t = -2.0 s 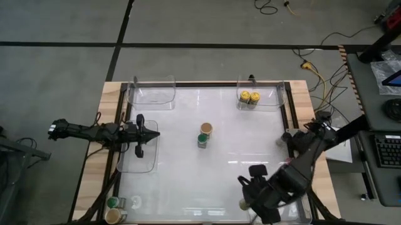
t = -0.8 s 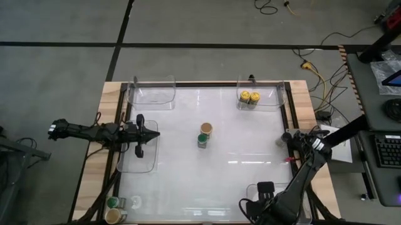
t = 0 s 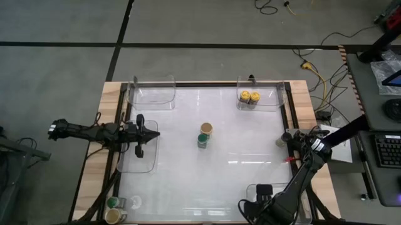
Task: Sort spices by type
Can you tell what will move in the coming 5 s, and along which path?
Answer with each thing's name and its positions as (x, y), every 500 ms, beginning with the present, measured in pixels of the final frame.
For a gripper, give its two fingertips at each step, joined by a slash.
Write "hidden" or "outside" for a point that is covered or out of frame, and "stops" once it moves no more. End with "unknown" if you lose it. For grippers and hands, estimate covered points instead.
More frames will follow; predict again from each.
robot's right gripper: (262, 217)/(261, 207) (263, 219)/(262, 209) (263, 220)/(262, 209) (263, 221)/(262, 208) (263, 222)/(262, 207) (262, 222)/(260, 206) (262, 209)/(262, 193) (260, 201)/(260, 188) (260, 206)/(259, 191) (261, 208)/(260, 194) (262, 210)/(260, 196)

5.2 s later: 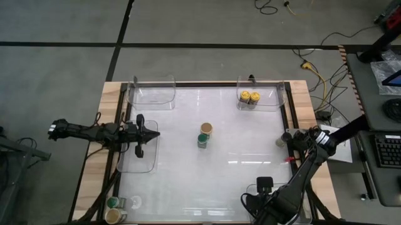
robot's left gripper: (160, 134)/(160, 134) (160, 134)/(160, 134) (160, 134)/(160, 134) (160, 134)/(160, 134) (156, 129)/(156, 129) (165, 132)/(164, 135) (186, 138)/(186, 147) (198, 139)/(197, 150) (199, 134)/(199, 144) (205, 135)/(204, 145) (208, 135)/(207, 145)
robot's right gripper: (262, 210)/(260, 196) (263, 210)/(262, 195) (249, 196)/(248, 180) (218, 183)/(217, 168) (207, 173)/(206, 159) (205, 162)/(206, 147) (213, 171)/(215, 156) (216, 173)/(218, 158) (218, 174)/(219, 159) stops

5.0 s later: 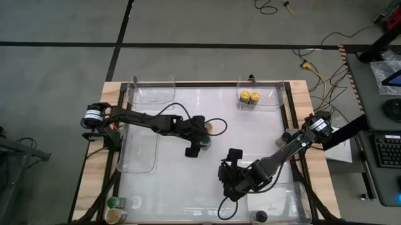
spice jar with green lid: (206, 142) (206, 142) (206, 142) (207, 142) (208, 142) (194, 147) (176, 153) (159, 159) hidden hidden hidden
robot's left gripper: (208, 135)/(207, 145) (211, 135)/(208, 145) (210, 136)/(203, 147) (212, 140)/(204, 150) (211, 138)/(204, 147) (208, 140)/(204, 146) (195, 150)/(190, 157) (160, 156)/(156, 165) (141, 149)/(140, 158) (142, 150)/(141, 159) (144, 152)/(144, 159)

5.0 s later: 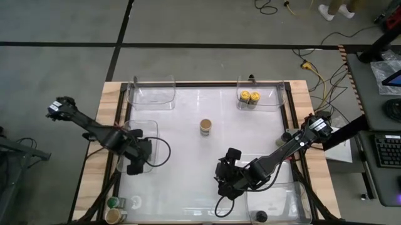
robot's left gripper: (144, 152)/(144, 159) (147, 156)/(146, 164) (148, 159)/(148, 166) (149, 160)/(148, 168) (149, 160)/(148, 168) (149, 160)/(148, 168) (148, 159)/(147, 169) (148, 159)/(147, 170) (147, 160)/(146, 171) (148, 160)/(147, 170) (146, 151)/(145, 162)

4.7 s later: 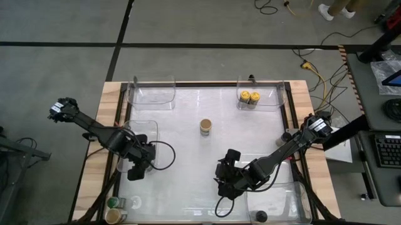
robot's left gripper: (147, 157)/(146, 168) (146, 146)/(146, 156) (148, 140)/(149, 150) (146, 144)/(147, 154) (145, 147)/(146, 157) (144, 150)/(145, 159) (143, 150)/(144, 159) (141, 145)/(142, 155) (140, 145)/(140, 155) (130, 172)/(130, 184) (121, 181)/(123, 192)

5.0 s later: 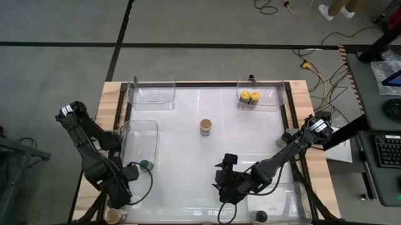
robot's left gripper: (121, 181)/(123, 192) (118, 184)/(124, 196) (114, 194)/(123, 205) (114, 194)/(122, 206) (113, 195)/(122, 206) (111, 196)/(119, 208) (110, 197)/(119, 208) (109, 196)/(117, 208) (110, 197)/(117, 209) (110, 199)/(116, 208) (111, 201)/(116, 209)
robot's right gripper: (213, 183)/(215, 166) (211, 182)/(211, 166) (210, 181)/(207, 165) (205, 181)/(200, 165) stops

